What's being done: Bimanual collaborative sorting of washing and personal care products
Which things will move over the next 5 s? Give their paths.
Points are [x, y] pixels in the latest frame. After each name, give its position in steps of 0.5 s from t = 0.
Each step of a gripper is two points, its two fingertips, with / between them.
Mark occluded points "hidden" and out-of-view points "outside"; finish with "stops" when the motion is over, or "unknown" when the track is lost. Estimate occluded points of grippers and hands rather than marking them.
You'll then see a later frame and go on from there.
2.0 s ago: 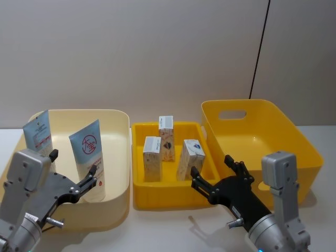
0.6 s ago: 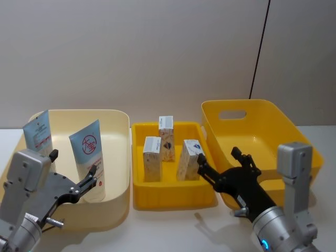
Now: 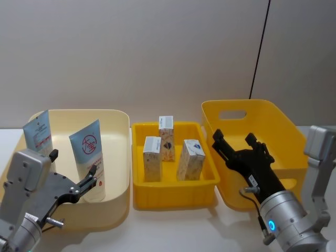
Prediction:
right gripper: [217, 131]/[250, 135] [219, 125]/[251, 131] [205, 126]/[238, 125] [183, 131]/[217, 125] [175, 146]/[210, 143] [178, 158]/[213, 158] [179, 157]/[214, 158] [177, 151]/[212, 150] [172, 153]/[207, 151] [170, 151]/[201, 151] [174, 151]/[196, 152]

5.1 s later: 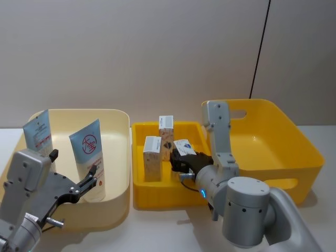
small white patterned carton: [183, 160] [183, 160] [180, 137] [201, 108] [236, 80] [279, 86] [288, 165] [271, 170] [264, 174] stops
left gripper: [56, 152]/[94, 167] [56, 152]/[94, 167] [56, 152]/[94, 167] [56, 152]/[94, 167] [56, 152]/[94, 167] [56, 152]/[94, 167] [56, 152]/[94, 167] [56, 152]/[94, 167] [56, 152]/[93, 167] [57, 152]/[90, 167] [62, 151]/[94, 166]
right gripper: [174, 151]/[195, 152] [174, 150]/[194, 152] [173, 124]/[194, 126] [196, 92]/[217, 96] [233, 64]/[254, 69] [278, 70]/[297, 77] [307, 82]/[335, 90] [318, 87]/[335, 96] [322, 89]/[335, 98] stops

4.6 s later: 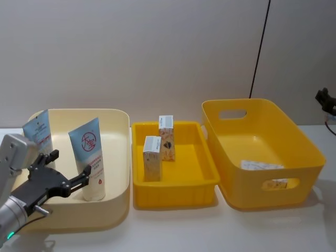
blue and white tube with red logo: [89, 159] [89, 159] [88, 159] [88, 160] [89, 160] [89, 161] [89, 161] [88, 159] [85, 156] [83, 155] [80, 146]
left gripper: [57, 152]/[89, 167] [64, 151]/[95, 166] [71, 150]/[101, 164] [78, 149]/[105, 162] [84, 151]/[102, 160] [88, 153]/[100, 159] [88, 153]/[100, 158] [87, 151]/[98, 157] [83, 148]/[96, 154] [81, 146]/[93, 152] [79, 139]/[91, 145]

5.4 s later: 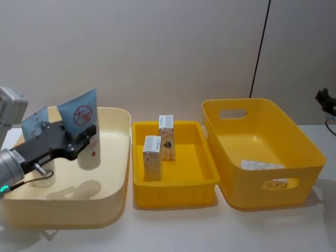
blue and white tube with red logo: [83, 129] [94, 115] [98, 109] [96, 102] [93, 101] [93, 108] [96, 118] [100, 124] [110, 122] [119, 120] [125, 123]
left gripper: [82, 122]/[94, 129] [93, 109]/[106, 117] [97, 104]/[109, 111] [96, 99]/[107, 105] [93, 97]/[104, 104] [94, 104]/[105, 111] [97, 114]/[107, 121] [101, 120]/[111, 127] [111, 118]/[121, 125] [120, 117]/[130, 124] [127, 119]/[137, 126]
right gripper: [324, 90]/[335, 99] [324, 90]/[335, 99] [311, 82]/[335, 87] [292, 75]/[326, 78] [271, 76]/[307, 75] [249, 87]/[283, 80] [226, 104]/[257, 91] [205, 122]/[233, 103] [178, 137]/[206, 114] [150, 152]/[178, 125] [141, 149]/[171, 123]

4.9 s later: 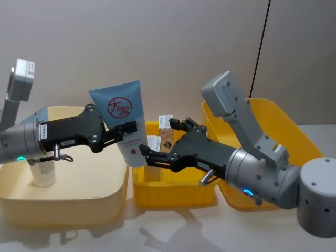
blue and white tube with red logo: [124, 122] [127, 124] [128, 124] [125, 126] [122, 127] [121, 128] [122, 131] stops
left gripper: [126, 119]/[136, 126] [129, 120]/[139, 128] [129, 120]/[139, 128] [127, 122]/[137, 129] [124, 123]/[134, 130] [123, 123]/[133, 131] [125, 126]/[135, 133] [124, 128]/[134, 135] stops
right gripper: [141, 148]/[171, 122] [140, 151]/[170, 125] [131, 163]/[160, 135] [120, 159]/[151, 133] [111, 156]/[143, 131] [107, 155]/[140, 132] [111, 152]/[131, 140] stops

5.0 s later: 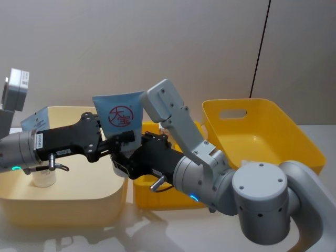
blue and white tube with red logo: [121, 132] [121, 132] [127, 127] [160, 117] [201, 99] [238, 74] [256, 63] [264, 76] [275, 96] [263, 123] [240, 148]
left gripper: [124, 127]/[133, 137] [127, 114]/[135, 144] stops
right gripper: [111, 152]/[130, 141] [111, 152]/[130, 141] [117, 144]/[135, 134] [149, 134]/[169, 125] [187, 115]/[207, 107] [222, 90]/[241, 84] [243, 83]/[260, 78] [253, 96]/[264, 92] [263, 113]/[268, 109] [265, 122]/[268, 118] [264, 125]/[267, 121]

